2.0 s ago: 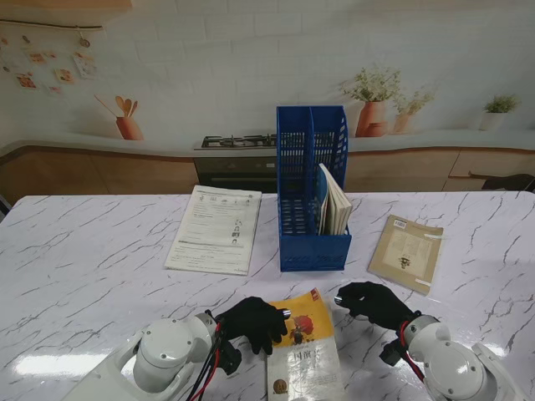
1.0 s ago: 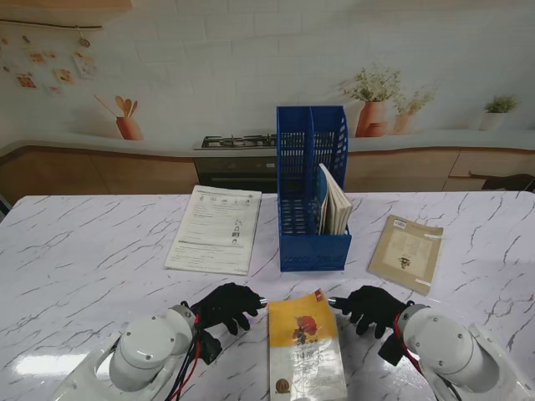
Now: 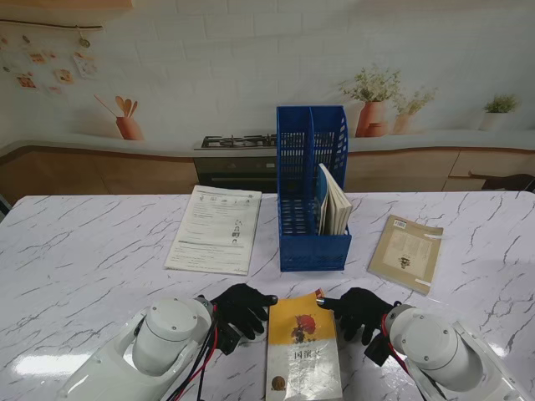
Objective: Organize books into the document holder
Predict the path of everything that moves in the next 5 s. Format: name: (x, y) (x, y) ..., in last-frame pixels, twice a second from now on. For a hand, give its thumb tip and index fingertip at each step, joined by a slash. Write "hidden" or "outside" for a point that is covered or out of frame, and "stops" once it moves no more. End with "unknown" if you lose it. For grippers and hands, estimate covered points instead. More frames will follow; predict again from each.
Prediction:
yellow and white book: (303, 350) (304, 349) (304, 349) (309, 353) (312, 354) (311, 355) (308, 351) (306, 329) (300, 311) (291, 293) (281, 286)
left black-gloved robot hand: (276, 300)/(267, 318) (274, 300)/(269, 322) (273, 299)/(271, 322) (272, 302)/(278, 325) (279, 308)/(284, 320) (291, 318)/(288, 307) (286, 316)/(283, 299) (285, 297)/(282, 272) (282, 280)/(283, 253) (278, 261)/(280, 234) (277, 252)/(280, 225)
right black-gloved robot hand: (318, 302)/(336, 317) (314, 302)/(337, 322) (312, 303)/(336, 323) (312, 304)/(337, 324) (312, 305)/(336, 321) (311, 306)/(335, 316) (321, 302)/(336, 301) (328, 263)/(339, 264) (311, 250)/(319, 238) (305, 253)/(311, 235) (313, 262)/(314, 240)

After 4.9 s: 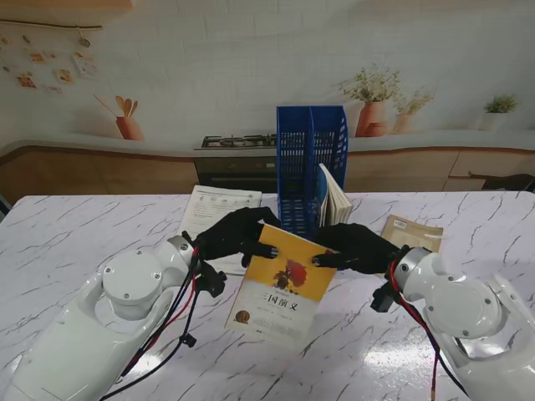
yellow and white book: (281, 287) (281, 285) (296, 281) (312, 254) (341, 215) (380, 171) (403, 166) (400, 170) (371, 178) (350, 180) (346, 182)
blue-covered book: (333, 212) (333, 212) (333, 212) (333, 212) (333, 212) (333, 212) (333, 212) (333, 212) (330, 212) (319, 212) (321, 212)
left black-gloved robot hand: (277, 252)/(280, 226) (280, 249)/(283, 223) (283, 240)/(289, 220) (269, 235)/(278, 220) (254, 242)/(263, 230) (244, 253)/(253, 241) (243, 256)/(250, 244) (240, 259)/(248, 246) stops
right black-gloved robot hand: (313, 261)/(314, 239) (312, 267)/(313, 245) (315, 258)/(318, 237) (334, 229)/(338, 211) (366, 188)/(373, 171) (407, 143)/(417, 128) (428, 138)/(439, 124) (422, 142)/(434, 128) (388, 150)/(399, 136) (361, 153)/(373, 139) (352, 153)/(365, 140)

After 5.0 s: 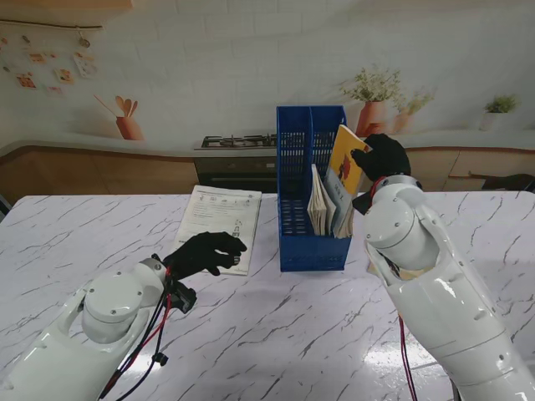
yellow and white book: (346, 182) (344, 179) (339, 183) (336, 200) (332, 205) (330, 206) (332, 206) stops
right black-gloved robot hand: (352, 153)/(364, 140) (349, 146)/(360, 135) (342, 151)/(354, 140) (338, 176)/(350, 165) (336, 188)/(345, 175) (335, 186)/(343, 178) (338, 189)/(349, 182) (356, 210)/(365, 204) (377, 239)/(386, 232) (385, 259)/(392, 259) (388, 276)/(392, 279)

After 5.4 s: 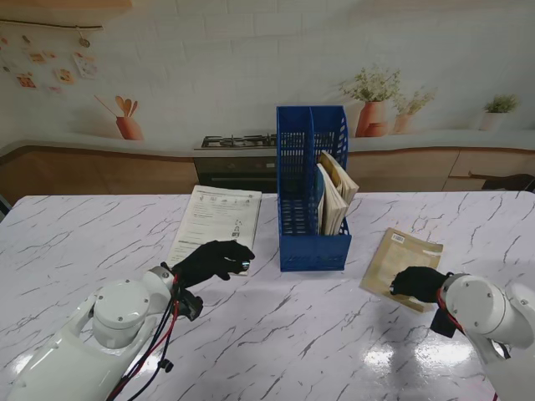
tan book with barcode: (402, 269) (388, 295) (383, 307) (382, 307) (365, 320) (352, 330) (340, 338) stops
right black-gloved robot hand: (390, 288)/(394, 292) (377, 314)/(379, 323) (369, 299)/(373, 308) (366, 282)/(369, 291) (345, 296)/(348, 305) (319, 299)/(321, 308) (296, 299)/(297, 307) (328, 302)/(334, 315) (333, 299)/(338, 315) (335, 303)/(341, 316) (333, 301)/(337, 314)

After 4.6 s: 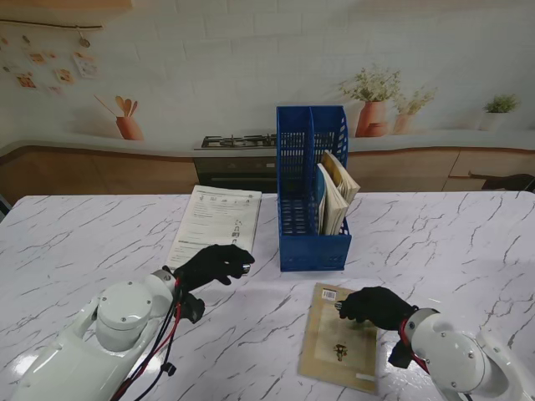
tan book with barcode: (340, 338) (339, 339) (318, 332) (312, 327) (312, 327) (312, 327) (312, 327) (312, 326) (313, 324) (310, 323) (308, 322)
left black-gloved robot hand: (248, 267)/(254, 261) (249, 268)/(254, 261) (251, 270)/(256, 263) (258, 275)/(263, 269) (264, 276)/(263, 282) (273, 280)/(265, 297) (279, 282)/(273, 305) (278, 280)/(275, 305) (276, 278)/(278, 304) (280, 282)/(280, 302) (284, 286)/(283, 300)
right black-gloved robot hand: (336, 304)/(342, 317) (332, 300)/(336, 313) (310, 292)/(314, 304) (312, 287)/(314, 297) (328, 290)/(335, 297) (330, 292)/(349, 302) (323, 288)/(343, 299) (318, 287)/(341, 299) (316, 285)/(339, 298) (314, 285)/(336, 297) (311, 286)/(332, 297)

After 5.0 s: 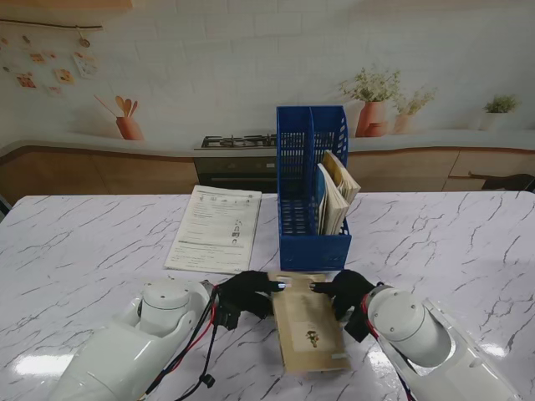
tan book with barcode: (308, 322) (302, 330) (298, 320) (292, 300) (293, 284) (296, 274) (294, 270) (290, 272) (294, 259) (311, 221) (350, 164)
left black-gloved robot hand: (284, 286)/(283, 300) (281, 298)/(273, 282) (280, 291)/(275, 267) (278, 274)/(277, 246) (280, 259)/(279, 230) (284, 249)/(285, 215) (285, 245)/(286, 210) (287, 239)/(287, 208) (288, 223)/(289, 199) (275, 215)/(279, 200) (260, 225)/(269, 207)
right black-gloved robot hand: (311, 286)/(332, 297) (308, 291)/(325, 299) (318, 276)/(329, 275) (318, 243)/(327, 234) (306, 221)/(312, 205) (300, 228)/(303, 207) (303, 239)/(304, 215) (305, 244)/(304, 219) (311, 234)/(313, 211) (332, 200)/(339, 178) (375, 142)/(388, 123)

